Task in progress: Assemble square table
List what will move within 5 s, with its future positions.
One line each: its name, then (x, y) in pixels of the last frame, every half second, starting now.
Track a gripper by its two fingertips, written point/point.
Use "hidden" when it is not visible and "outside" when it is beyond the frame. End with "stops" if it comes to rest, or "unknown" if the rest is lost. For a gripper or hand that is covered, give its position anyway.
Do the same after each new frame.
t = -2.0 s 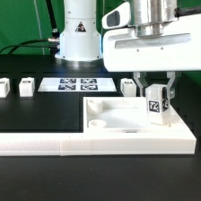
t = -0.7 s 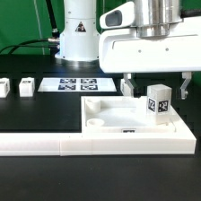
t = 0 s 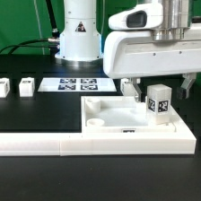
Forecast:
gripper: (144, 101)/(179, 98) (153, 100)/(170, 98) (154, 100)/(169, 98) (152, 99)/(169, 100) (153, 98)/(166, 100) (156, 97)/(165, 101) (155, 96)/(170, 102) (149, 97)/(182, 101) (146, 98)/(183, 99) (145, 99)/(181, 97) (154, 98)/(170, 98)

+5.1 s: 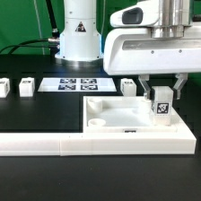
white table leg: (162, 106) (160, 106) (160, 105) (160, 105) (160, 105) (160, 105) (160, 105) (160, 105) (160, 105) (154, 105) (147, 105)
white square tabletop: (129, 118) (129, 118) (129, 118) (129, 117) (128, 117) (128, 117) (128, 117) (128, 117) (128, 117) (124, 116) (118, 114)
gripper: (154, 98)/(170, 98) (153, 98)/(169, 98) (154, 96)/(167, 98) (156, 95)/(165, 98) (152, 94)/(170, 99) (146, 94)/(179, 98) (141, 96)/(179, 97) (142, 96)/(179, 97) (152, 96)/(169, 97) (146, 96)/(162, 97) (136, 94)/(150, 97)

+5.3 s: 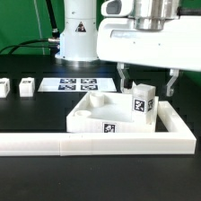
gripper: (130, 90)/(162, 95) (126, 73)/(164, 76) (125, 73)/(163, 75) (114, 69)/(150, 69) (118, 72)/(151, 72) (115, 74)/(145, 73) (119, 74)/(147, 73) (120, 75)/(146, 74) (119, 75)/(145, 74) (123, 75)/(148, 73) (115, 76)/(140, 75)

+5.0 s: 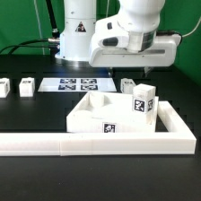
white table leg: (128, 88) (128, 88) (128, 88) (128, 88) (128, 88) (128, 88) (127, 83) (125, 79) (120, 75) (116, 71) (111, 67)
gripper: (115, 76)/(140, 75) (113, 75)/(138, 76) (116, 83)/(140, 84) (115, 84)/(140, 84) (111, 85)/(136, 83) (117, 86)/(138, 86) (121, 86)/(132, 86) (118, 75)/(130, 75) (113, 67)/(125, 67) (109, 70)/(122, 69) (107, 71)/(120, 71)

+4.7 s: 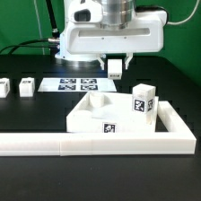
white table leg: (115, 69) (108, 66) (100, 65) (94, 75) (95, 81) (93, 79) (79, 78) (77, 78) (79, 83) (82, 88) (83, 92)
gripper: (108, 68)/(121, 68) (103, 72)/(116, 72) (93, 60)/(107, 60) (87, 70)/(101, 71) (89, 77)/(104, 78) (87, 77)/(102, 78) (72, 71)/(88, 72) (70, 75)/(86, 76) (74, 78)/(90, 79) (74, 86)/(90, 87) (75, 88)/(91, 88)

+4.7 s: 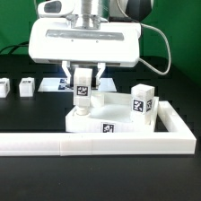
white table leg: (142, 105) (143, 104) (144, 103) (145, 101) (145, 101) (145, 101) (145, 101) (145, 101) (145, 101) (146, 101) (155, 98)
white square tabletop: (113, 114) (114, 113) (115, 112) (115, 111) (115, 111) (115, 111) (115, 111) (115, 111) (115, 111) (115, 112) (126, 111)
white table leg: (83, 90) (84, 93) (85, 95) (86, 95) (86, 95) (86, 95) (86, 95) (85, 95) (84, 95) (84, 95) (94, 95)
gripper: (74, 86)/(90, 87) (76, 91)/(91, 92) (77, 91)/(92, 92) (78, 94)/(93, 95) (70, 93)/(99, 94) (65, 82)/(99, 82) (61, 88)/(95, 88) (64, 89)/(99, 89) (71, 90)/(94, 90) (76, 90)/(91, 90) (87, 91)/(101, 91)

